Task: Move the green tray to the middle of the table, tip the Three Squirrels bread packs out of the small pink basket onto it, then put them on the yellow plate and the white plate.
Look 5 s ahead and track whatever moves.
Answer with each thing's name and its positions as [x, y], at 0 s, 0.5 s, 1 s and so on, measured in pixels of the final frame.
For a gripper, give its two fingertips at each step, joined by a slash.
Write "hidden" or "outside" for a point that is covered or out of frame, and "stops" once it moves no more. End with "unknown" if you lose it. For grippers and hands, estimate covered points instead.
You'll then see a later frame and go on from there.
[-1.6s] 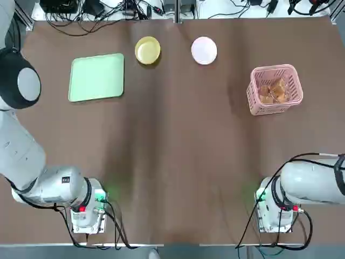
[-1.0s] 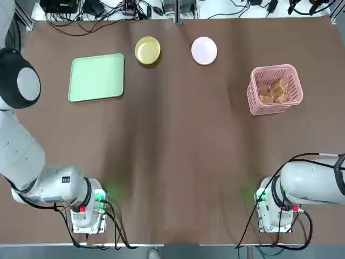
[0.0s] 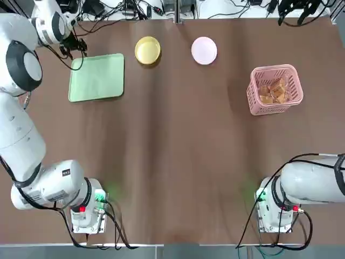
green tray: [96, 77] [96, 77] [96, 77] [96, 77] [98, 78] [100, 85] [116, 100] [143, 108] [162, 109] [178, 110] [178, 110]
left gripper: [86, 55]/[72, 59] [83, 66]/[70, 70] [81, 73]/[69, 77] [77, 75]/[71, 77] [74, 77]/[72, 78] [76, 84]/[74, 85] [92, 94]/[90, 95] [119, 94]/[116, 95] [135, 91]/[129, 92] [141, 77]/[130, 79] [110, 33]/[93, 36]
right gripper: [280, 25]/[299, 25] [270, 46]/[288, 46] [260, 63]/[276, 63] [252, 75]/[267, 74] [248, 83]/[262, 81] [245, 89]/[258, 87] [244, 92]/[257, 89] [244, 92]/[257, 89] [245, 92]/[256, 89] [247, 92]/[255, 89] [252, 89]/[254, 89]

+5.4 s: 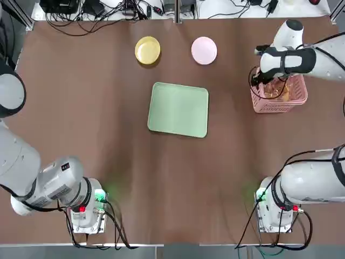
pink basket: [279, 89] [278, 72] [252, 61] [226, 57] [193, 66] [176, 75] [174, 77] [171, 80] [163, 82] [161, 85] [159, 89]
orange bread pack: [285, 97] [284, 81] [258, 70] [233, 67] [200, 77] [182, 86] [181, 89] [180, 91] [177, 93] [175, 96] [176, 103]
orange bread pack: [282, 86] [281, 71] [258, 60] [233, 59] [201, 70] [184, 79] [183, 81] [181, 83] [175, 87] [172, 91] [172, 96]
orange bread pack: [271, 98] [271, 80] [246, 66] [223, 62] hidden hidden hidden hidden hidden hidden hidden
orange bread pack: [270, 89] [271, 72] [247, 58] [224, 55] hidden hidden hidden hidden hidden hidden hidden
right gripper: [255, 87]/[257, 86] [257, 65]/[259, 64] [231, 47]/[233, 47] [211, 40]/[213, 40] [182, 48]/[184, 47] [165, 56]/[168, 55] [164, 56]/[166, 56] [163, 57]/[165, 56] [158, 60]/[159, 59] [157, 66]/[159, 64] [157, 71]/[158, 70]

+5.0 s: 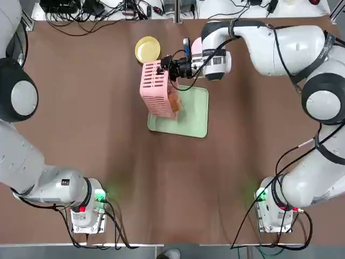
pink basket: [159, 89] [154, 87] [154, 87] [157, 88] [160, 88] [162, 88] [164, 87] [164, 87] [158, 85] [157, 80] [158, 83]
orange bread pack: [176, 103] [194, 109] [196, 111] [196, 111] [196, 111] [196, 111] stops
orange bread pack: [172, 96] [167, 94] [167, 95] [172, 98] [177, 101] [181, 102] stops
right gripper: [157, 71]/[158, 70] [155, 68]/[156, 66] [156, 70]/[157, 69] [160, 71]/[161, 70] [164, 72]/[165, 71] [168, 73]/[169, 71] [170, 72]/[171, 70] [171, 72]/[172, 70] [166, 71]/[167, 69] [167, 67]/[168, 66] [170, 72]/[171, 71]

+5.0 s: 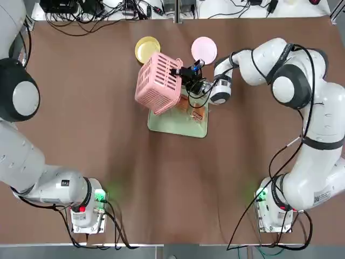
pink basket: [158, 83] [159, 81] [161, 85] [161, 85] [158, 83] [160, 83] [159, 80] [157, 77] [165, 81] [156, 76] [156, 70]
right gripper: [170, 72]/[171, 71] [173, 72]/[174, 70] [175, 76]/[176, 74] [175, 77]/[176, 75] [173, 74]/[174, 72] [174, 74]/[175, 72] [174, 71]/[175, 70] [172, 68]/[173, 66] [180, 72]/[182, 71] [170, 67]/[171, 65] [172, 63]/[173, 61]

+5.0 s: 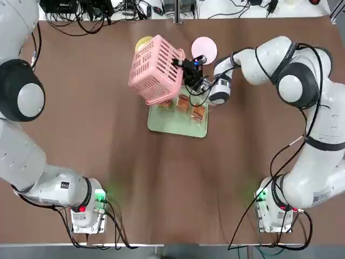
pink basket: [156, 70] [171, 72] [174, 69] [176, 66] [176, 64] [176, 61] [176, 58] [177, 56] [177, 58] [180, 55] [186, 51]
left gripper: [109, 25]/[92, 21] [109, 26]/[92, 22] [109, 28]/[93, 22] [111, 30]/[94, 24] [112, 33]/[96, 28] [114, 37]/[99, 31] [108, 33]/[98, 29] [109, 37]/[103, 32] [112, 38]/[107, 34] [123, 36]/[112, 33] [136, 40]/[120, 36]
right gripper: [172, 63]/[173, 61] [190, 67]/[191, 66] [197, 67]/[198, 65] [201, 66]/[202, 65] [203, 65]/[204, 64] [205, 65]/[206, 63] [207, 62]/[208, 61] [208, 61]/[209, 60] [207, 63]/[208, 61] [209, 57]/[210, 55] [210, 45]/[211, 44]

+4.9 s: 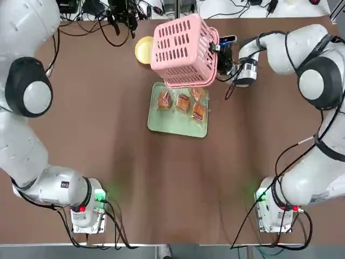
pink basket: [184, 51] [194, 48] [214, 52] [249, 66] [279, 74] [294, 75] [297, 77] [293, 80] [288, 83] [285, 85] [283, 85]
orange bread pack: [164, 100] [164, 100] [164, 100] [164, 100] [164, 100] [164, 100] [163, 98] [161, 94] [158, 89] [157, 86] [157, 86]
left gripper: [134, 38]/[118, 35] [147, 47]/[131, 43] [160, 62]/[144, 57] [167, 81]/[153, 76] [169, 92]/[155, 88] [171, 100]/[158, 95] [170, 102]/[157, 97] [167, 97]/[155, 93] [164, 92]/[152, 88] [164, 87]/[152, 84] [168, 82]/[153, 79]
right gripper: [209, 47]/[210, 46] [213, 36]/[214, 34] [225, 35]/[226, 34] [253, 51]/[254, 49] [277, 63]/[278, 61] [285, 66]/[287, 65] [283, 67]/[285, 67] [276, 71]/[278, 70] [268, 74]/[271, 73] [263, 75]/[268, 75] [261, 73]/[270, 74]

